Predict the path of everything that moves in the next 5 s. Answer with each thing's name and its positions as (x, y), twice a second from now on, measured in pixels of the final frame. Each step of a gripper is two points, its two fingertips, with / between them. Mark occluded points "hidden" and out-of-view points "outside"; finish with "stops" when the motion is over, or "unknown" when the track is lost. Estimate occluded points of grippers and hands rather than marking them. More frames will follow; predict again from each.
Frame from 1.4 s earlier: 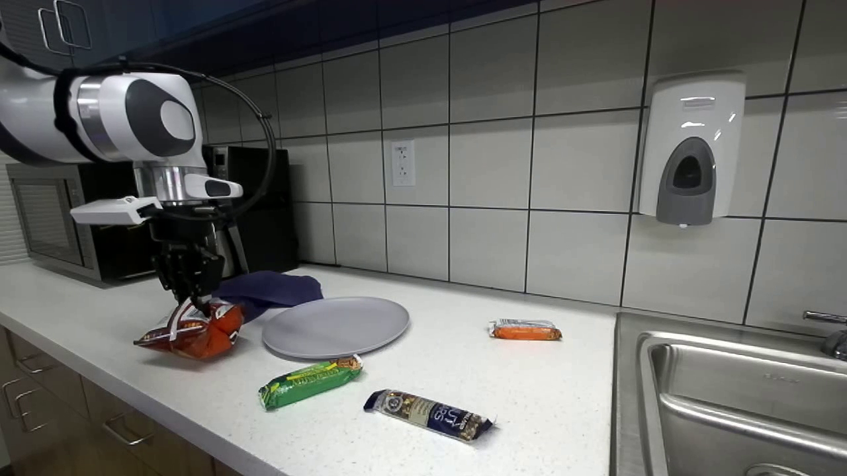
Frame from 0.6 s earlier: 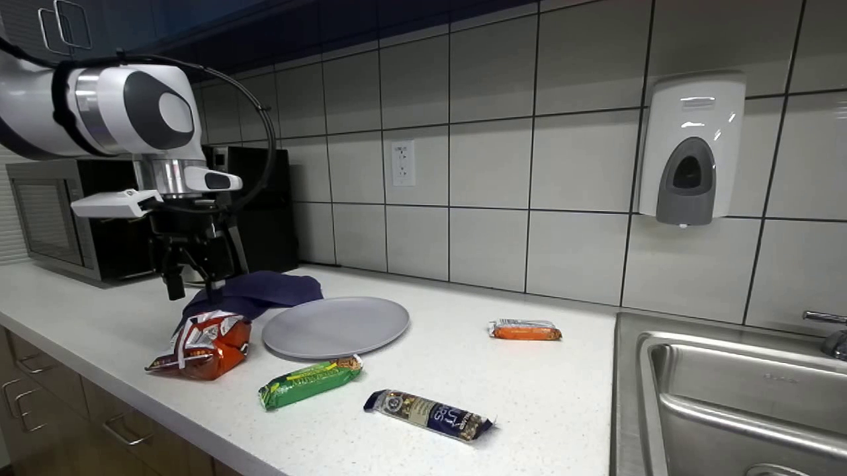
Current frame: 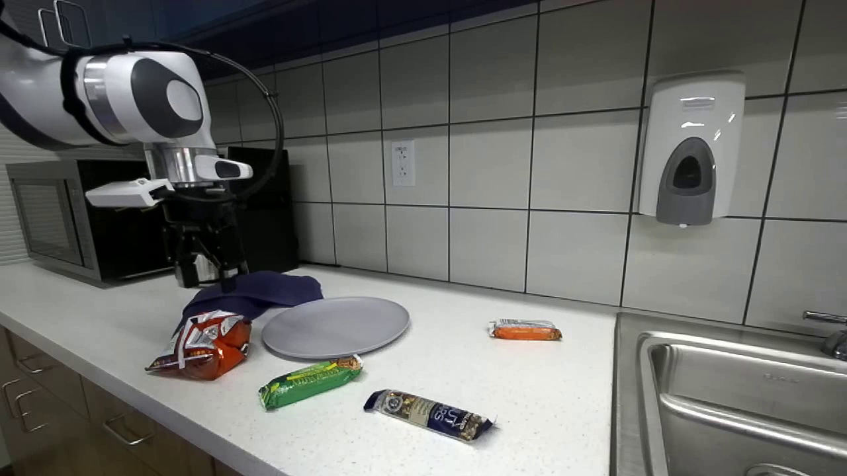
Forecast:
gripper: (230, 288)/(193, 284) (267, 280)/(234, 275) (278, 300)/(250, 295) (278, 326)/(257, 318) (284, 348)/(272, 335) (281, 362)/(273, 347) (282, 380)/(276, 363) (288, 387)/(282, 369) (298, 385)/(292, 366) (306, 388)/(300, 371) (308, 385)/(305, 377)

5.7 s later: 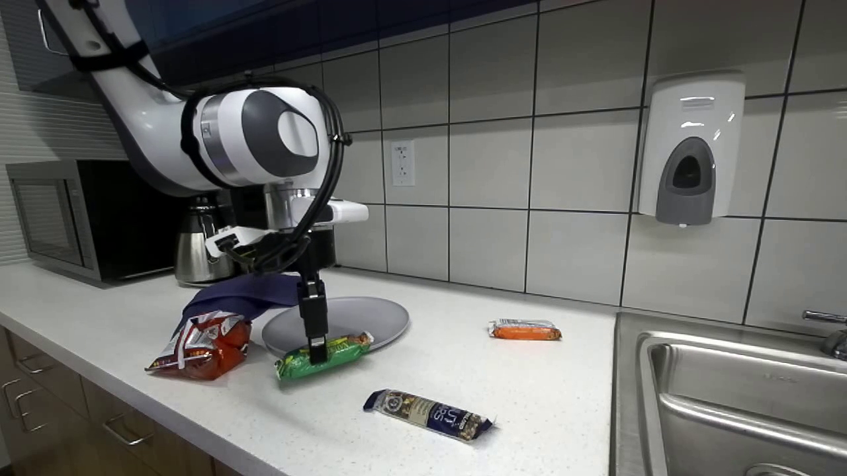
green snack bar: (324, 357) (322, 334) (317, 316) (314, 307) (311, 305) (310, 306) (311, 310) stops
gripper: (319, 360)/(316, 352) (319, 338)/(315, 331) (315, 317)/(309, 311) (316, 308)/(308, 304) (317, 305)/(308, 301) (312, 305)/(302, 302) (319, 303)/(300, 297) (330, 297)/(305, 289) (346, 288)/(323, 280) (363, 288)/(345, 279) (369, 295)/(356, 284)

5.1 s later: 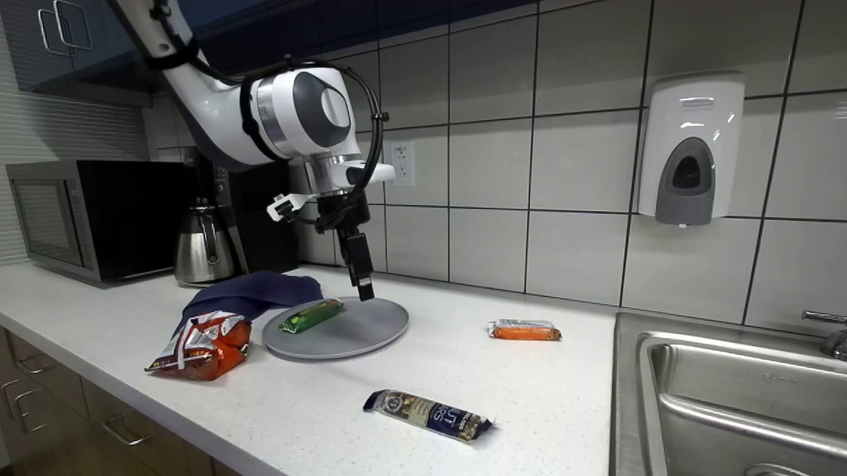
gripper: (369, 297)/(357, 285) (365, 312)/(362, 297) (354, 321)/(359, 303) (348, 335)/(360, 315) (365, 345)/(380, 322) (377, 358)/(394, 332) (395, 376)/(412, 345) (413, 401)/(429, 365) (426, 417)/(440, 378) (430, 425)/(445, 386) (428, 428)/(445, 389)

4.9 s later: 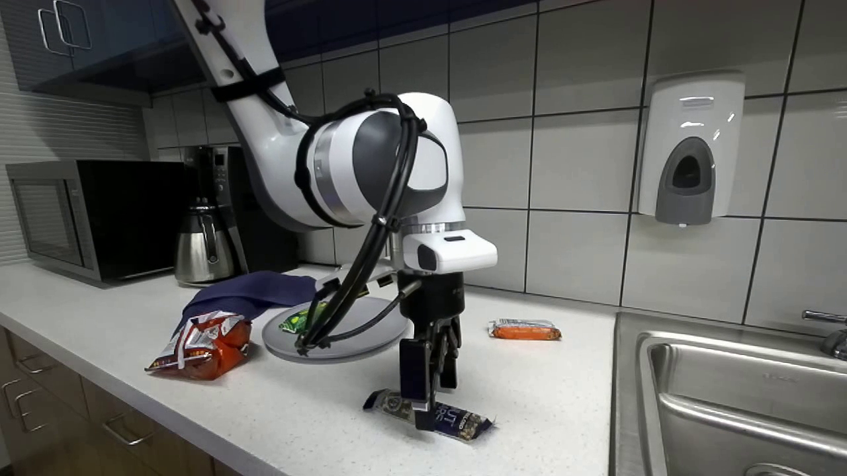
dark blue nut bar: (427, 414) (427, 414) (430, 407) (432, 399) (433, 374) (409, 344) (380, 328) (351, 315) (336, 309) stops
gripper: (428, 428)/(445, 389) (427, 430)/(445, 391) (434, 424)/(445, 399) (440, 413)/(445, 399) (445, 384)/(447, 372) (426, 352)/(424, 344) (390, 324)/(386, 319) (365, 312)/(359, 310) (354, 310)/(346, 309) stops

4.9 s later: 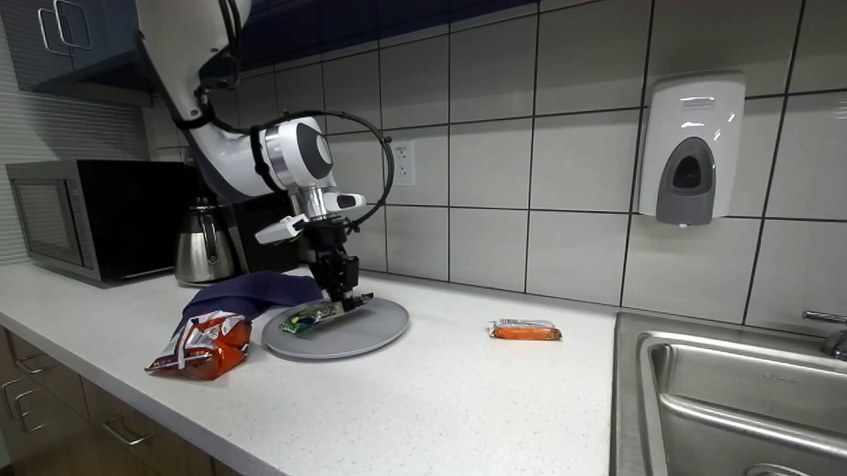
gripper: (350, 309)/(340, 309) (360, 303)/(337, 303) (376, 293)/(349, 294) (403, 290)/(377, 289) (435, 291)/(409, 289) (462, 293)/(438, 287) (489, 303)/(467, 292) (505, 317)/(487, 301) (512, 319)/(498, 301) stops

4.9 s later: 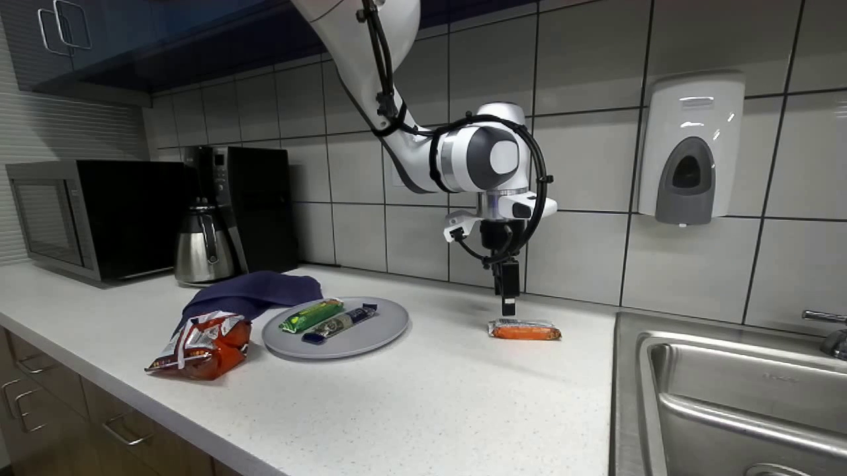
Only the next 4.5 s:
orange snack bar: (524, 331) (524, 331) (524, 331) (524, 331) (524, 331) (524, 330) (526, 329) (525, 326) (517, 322) (495, 317)
gripper: (511, 317)/(500, 298) (511, 320)/(501, 301) (517, 325)/(510, 306) (522, 334)/(517, 314) (525, 339)/(520, 318) (527, 345)/(522, 324) (527, 343)/(524, 332) (529, 336)/(527, 326) (520, 331)/(517, 323) (499, 324)/(494, 317)

